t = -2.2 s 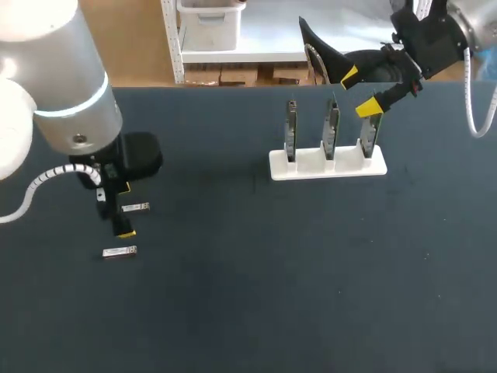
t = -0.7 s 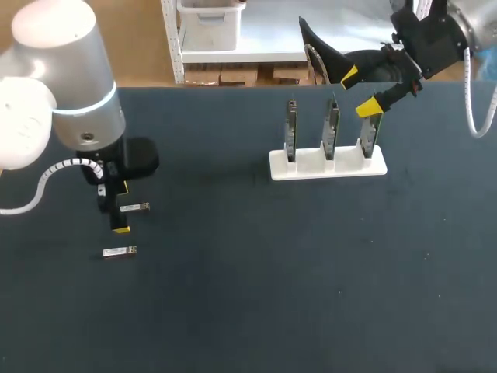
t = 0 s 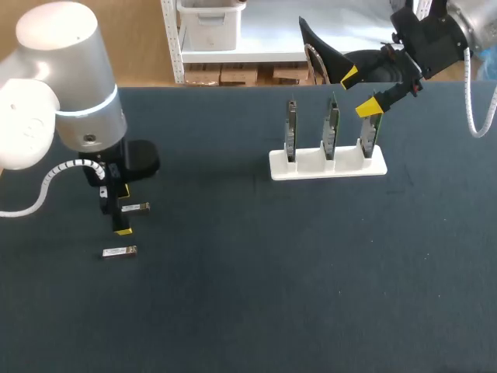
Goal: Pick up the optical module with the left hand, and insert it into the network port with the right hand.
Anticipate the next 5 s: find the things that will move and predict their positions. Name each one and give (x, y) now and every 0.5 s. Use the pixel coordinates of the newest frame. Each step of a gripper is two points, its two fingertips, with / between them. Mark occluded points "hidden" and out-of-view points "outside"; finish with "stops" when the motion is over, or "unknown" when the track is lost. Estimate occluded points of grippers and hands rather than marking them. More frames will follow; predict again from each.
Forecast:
silver optical module: (134, 207) (134, 207) (139, 208) (158, 165) (202, 85) (269, 51) (318, 49) (331, 65) (339, 74) (341, 77) (340, 79)
robot's left gripper: (124, 198)/(126, 231) (126, 206)/(127, 226) (130, 211)/(130, 216) (150, 171)/(151, 176) (194, 85)/(197, 89) (269, 52)/(271, 56) (315, 55)/(316, 59) (328, 70)/(330, 74) (337, 80)/(338, 85) (339, 82)/(340, 86) (338, 85)/(339, 89)

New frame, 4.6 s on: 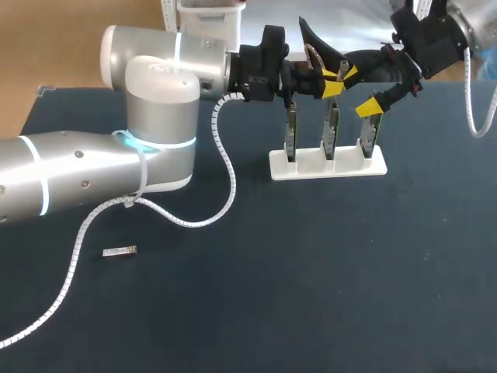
robot's right gripper: (357, 111)/(344, 86) (357, 111)/(344, 86) (357, 111)/(344, 86) (357, 111)/(344, 86) (357, 111)/(344, 86) (356, 89)/(346, 63) (351, 91)/(338, 64) (346, 90)/(334, 64) (345, 89)/(334, 62) (342, 83)/(336, 68) (341, 79)/(339, 75)

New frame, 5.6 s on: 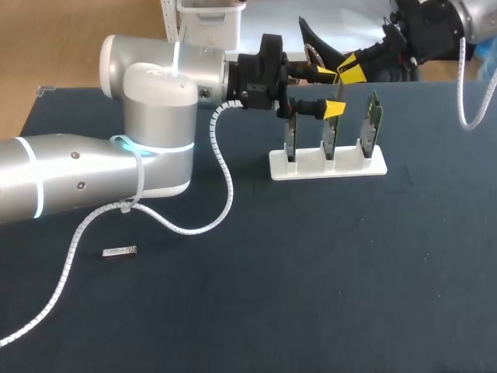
robot's left gripper: (334, 79)/(342, 106) (329, 79)/(338, 108) (322, 84)/(330, 114) (323, 91)/(330, 121) (323, 95)/(329, 124) stops

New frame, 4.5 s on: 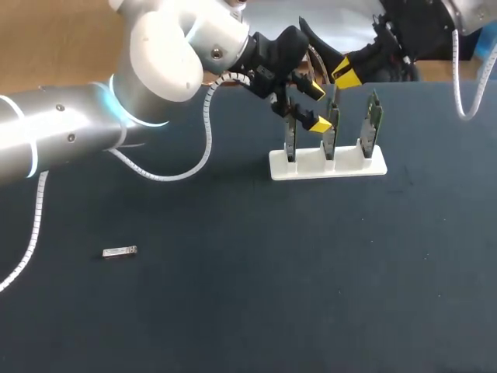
robot's right gripper: (337, 83)/(335, 79) (336, 85)/(335, 80) (336, 82)/(335, 77) (336, 86)/(335, 82) (335, 85)/(333, 81) (335, 87)/(334, 82) (335, 91)/(333, 86) (340, 92)/(332, 68) (341, 82)/(335, 63) (336, 76)/(336, 76) (336, 81)/(336, 81)

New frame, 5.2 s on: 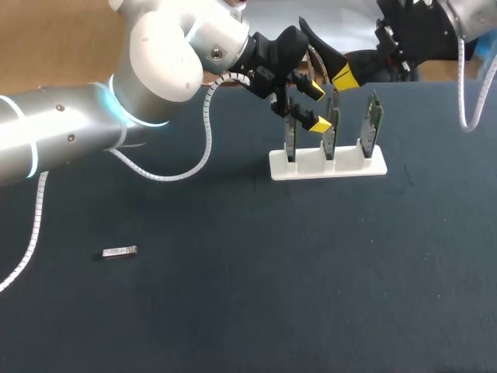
silver optical module: (335, 99) (333, 108) stops
robot's left gripper: (321, 98)/(327, 126) (321, 98)/(327, 126) (321, 98)/(327, 126) (321, 98)/(327, 126) (321, 98)/(327, 126) (321, 98)/(327, 126) (321, 98)/(327, 126) (321, 98)/(327, 126) (322, 96)/(327, 125) (308, 49)/(313, 84) (225, 57)/(229, 98)
robot's right gripper: (336, 84)/(335, 84) (335, 94)/(335, 93) (335, 97)/(335, 96) (333, 92)/(333, 92) (365, 80)/(365, 80) (391, 89)/(391, 89) (396, 91)/(395, 91) (397, 93)/(394, 88) (402, 103)/(389, 79) stops

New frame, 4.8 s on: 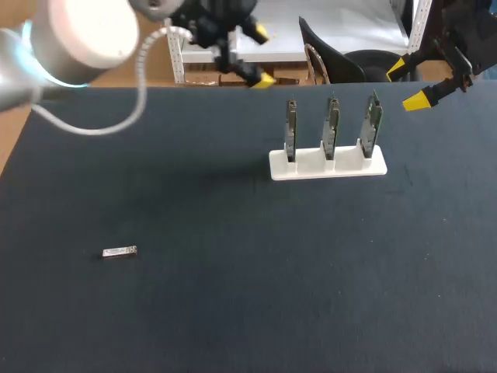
robot's left gripper: (264, 43)/(268, 82) (165, 98)/(173, 137) (117, 165)/(128, 206) (102, 209)/(105, 254) (113, 220)/(110, 263) (109, 237)/(110, 280) (106, 239)/(108, 280) (108, 236)/(108, 277) (112, 242)/(110, 281) (107, 249)/(105, 279) (106, 261)/(106, 267)

